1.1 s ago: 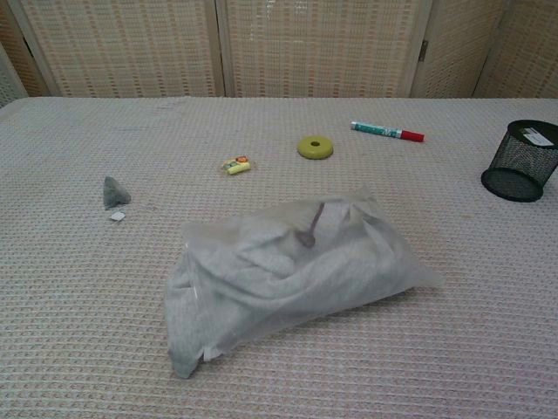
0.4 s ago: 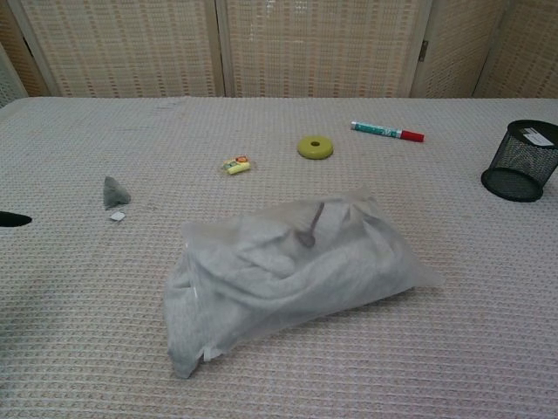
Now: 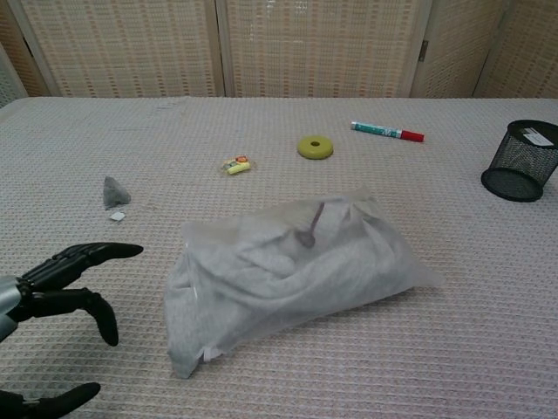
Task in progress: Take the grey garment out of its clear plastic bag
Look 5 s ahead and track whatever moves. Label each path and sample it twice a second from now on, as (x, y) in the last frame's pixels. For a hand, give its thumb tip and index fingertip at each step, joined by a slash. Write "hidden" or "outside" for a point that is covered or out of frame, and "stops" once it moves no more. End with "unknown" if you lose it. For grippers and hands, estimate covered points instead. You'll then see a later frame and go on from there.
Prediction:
grey garment: (282, 271) (282, 271) (282, 271) (284, 270) (286, 268) (286, 266) (286, 265) (285, 264) (286, 263) (291, 266) (231, 273)
clear plastic bag: (294, 266) (294, 266) (294, 266) (295, 265) (296, 263) (296, 263) (296, 263) (295, 262) (298, 261) (325, 262) (412, 240)
left hand: (97, 387)/(113, 341) (155, 368)/(176, 319) (185, 363)/(201, 322) (192, 352)/(189, 333) (199, 344)/(191, 330) (195, 335)/(187, 322) (196, 332)/(187, 319) (194, 327)/(185, 314) (191, 321)/(182, 309) (167, 302)/(158, 290) (63, 255)/(59, 241)
right hand: outside outside outside outside (502, 300)/(467, 251) (460, 281)/(445, 259) (446, 283)/(432, 261) (436, 284)/(424, 262) (429, 277)/(429, 267) (455, 259)/(459, 248) outside

